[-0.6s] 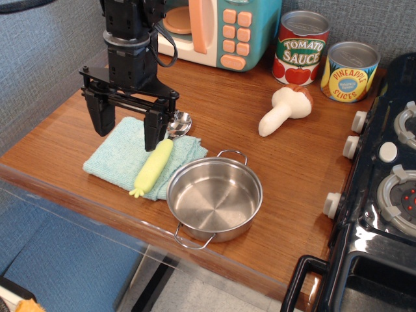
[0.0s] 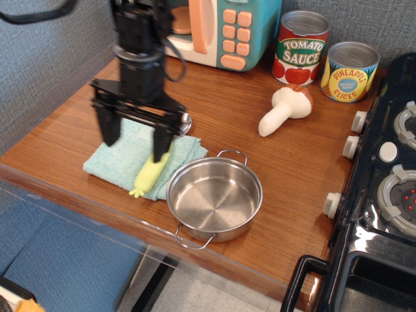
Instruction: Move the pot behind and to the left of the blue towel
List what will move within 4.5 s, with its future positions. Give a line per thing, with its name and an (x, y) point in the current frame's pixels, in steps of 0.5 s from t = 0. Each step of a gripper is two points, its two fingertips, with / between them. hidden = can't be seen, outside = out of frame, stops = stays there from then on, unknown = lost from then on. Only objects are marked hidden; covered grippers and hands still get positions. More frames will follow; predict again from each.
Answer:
small steel pot: (214, 199) (214, 199) (214, 199) (216, 199) (220, 199) (181, 128) (137, 89) (130, 82) (135, 80) (138, 83)
black robot gripper: (110, 144)/(159, 161) (133, 157)/(176, 177) (155, 171)/(193, 193) (169, 181)/(195, 197) (177, 188)/(187, 194) (138, 123)/(146, 127) (96, 86)/(105, 89) (93, 81)/(101, 83) (97, 82)/(106, 85) (97, 80)/(121, 88)

